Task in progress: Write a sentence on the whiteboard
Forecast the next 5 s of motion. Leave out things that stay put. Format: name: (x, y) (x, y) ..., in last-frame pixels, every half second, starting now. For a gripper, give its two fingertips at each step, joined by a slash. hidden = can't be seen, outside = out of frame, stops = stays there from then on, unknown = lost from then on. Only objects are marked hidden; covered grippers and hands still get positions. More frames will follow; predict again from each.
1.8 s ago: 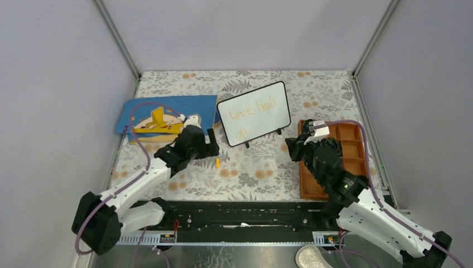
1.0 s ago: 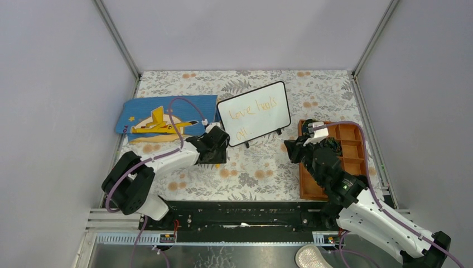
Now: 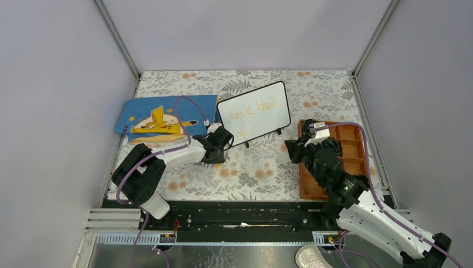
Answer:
yellow marker cap: (218, 163) (218, 163) (219, 164) (220, 165) (223, 166) hidden hidden hidden (211, 113) (209, 102) (194, 88)
white marker pen: hidden hidden hidden hidden hidden hidden hidden hidden (262, 119) (247, 118) (234, 110)
robot's left gripper: (214, 160)/(219, 160) (215, 161)/(219, 160) (217, 161)/(218, 161) (223, 163)/(224, 163) (222, 163)/(226, 163) (222, 163)/(228, 164) (224, 163)/(225, 163) (222, 161)/(224, 161) (213, 122)/(215, 121) (207, 95)/(208, 94) (185, 79)/(185, 78)
robot's right gripper: (287, 141)/(288, 140) (287, 141)/(288, 140) (286, 141)/(288, 141) (286, 141)/(288, 141) (286, 141)/(288, 141) (286, 141)/(288, 141) (286, 141)/(288, 140) (286, 141)/(288, 141) (276, 127)/(278, 126) (237, 123)/(239, 121) (229, 108)/(232, 107)

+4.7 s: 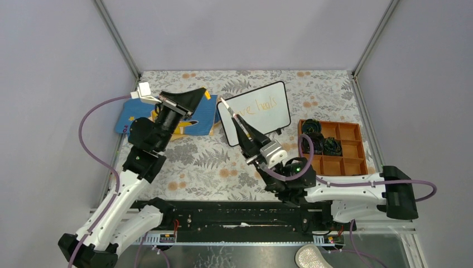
yellow marker cap: (207, 94) (183, 84) (187, 86) (190, 87) (191, 89) stops
white marker pen: (236, 118) (233, 104) (224, 111) (214, 119) stops
robot's left gripper: (203, 88)/(203, 87) (180, 78)/(181, 78) (185, 80)/(185, 80) (186, 81)/(185, 81) (186, 84)/(186, 83) stops
robot's right gripper: (234, 116)/(236, 115) (231, 104)/(234, 103) (222, 116)/(224, 115) (213, 120)/(215, 118) (216, 116)/(218, 114) stops

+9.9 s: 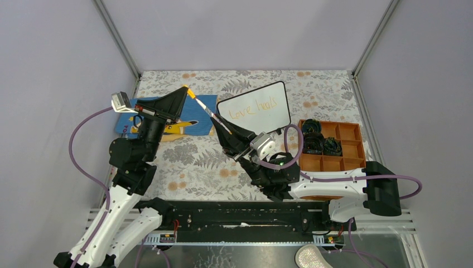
yellow marker cap: (191, 93) (191, 93) (192, 94) (193, 92) (194, 91) (194, 91) (193, 91) (193, 90) (192, 87) (192, 84) (195, 82)
white marker pen: (213, 115) (213, 115) (213, 115) (213, 114) (211, 115) (209, 115) (209, 114) (208, 113) (206, 109) (207, 106) (209, 104)
robot's left gripper: (187, 87)/(187, 87) (187, 87)/(187, 87) (189, 89)/(189, 88) (191, 87)/(190, 87) (194, 86)/(193, 86) (191, 87)/(191, 87) (191, 88)/(190, 87) (192, 86)/(191, 86) (191, 83)/(190, 83) (190, 83)/(189, 83) (199, 89)/(194, 86)
robot's right gripper: (212, 116)/(215, 114) (212, 116)/(215, 114) (213, 116)/(215, 114) (212, 114)/(215, 112) (208, 114)/(211, 112) (207, 112)/(209, 110) (205, 110)/(208, 109) (204, 108)/(207, 107) (203, 104)/(206, 102) (203, 103)/(206, 102) (206, 100)/(209, 99)

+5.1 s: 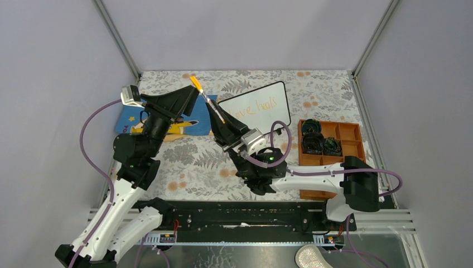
yellow marker cap: (196, 83) (199, 87) (201, 90) (201, 90) (201, 90) (201, 90) (200, 91) (201, 96) (202, 99) (193, 107) hidden
white marker pen: (211, 104) (215, 107) (218, 109) (217, 109) (217, 109) (216, 110) (216, 110) (219, 113) (222, 119) (210, 125) (210, 141)
robot's left gripper: (198, 88)/(192, 85) (200, 81)/(196, 78) (200, 80)/(196, 79) (198, 79)/(198, 79) (201, 80)/(201, 80) (201, 80)/(201, 80) (199, 83)/(198, 83) (214, 97)/(212, 96) (214, 98)/(214, 98) (206, 104)/(207, 104) (213, 126)/(214, 126)
robot's right gripper: (208, 102)/(211, 100) (217, 104)/(220, 102) (214, 106)/(216, 104) (213, 107)/(215, 105) (213, 106)/(215, 104) (213, 105)/(215, 104) (211, 107)/(213, 105) (217, 111)/(219, 109) (217, 117)/(219, 115) (218, 139)/(238, 115) (252, 146)/(274, 133)

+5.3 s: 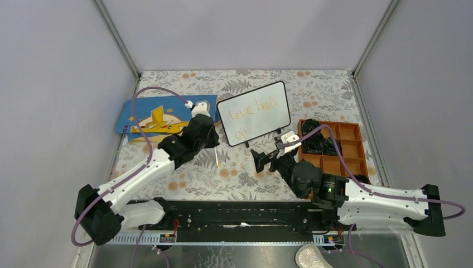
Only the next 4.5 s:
white marker pen: (215, 151) (218, 158) (216, 165) (215, 169) stops
robot's left gripper: (216, 136)/(218, 136) (219, 144)/(221, 144) (216, 154)/(218, 154) (215, 158)/(217, 158) (214, 157)/(221, 156) (215, 160)/(221, 159) (216, 159)/(219, 159) (215, 159)/(220, 159) (208, 153)/(226, 150) (196, 128)/(215, 118)
robot's right gripper: (252, 149)/(274, 137) (252, 156)/(273, 144) (253, 159)/(274, 147) (254, 158)/(275, 147) (255, 158)/(277, 147) (255, 158)/(277, 147) (255, 158)/(277, 147) (255, 159)/(277, 148) (255, 158)/(276, 147) (256, 119)/(281, 117)

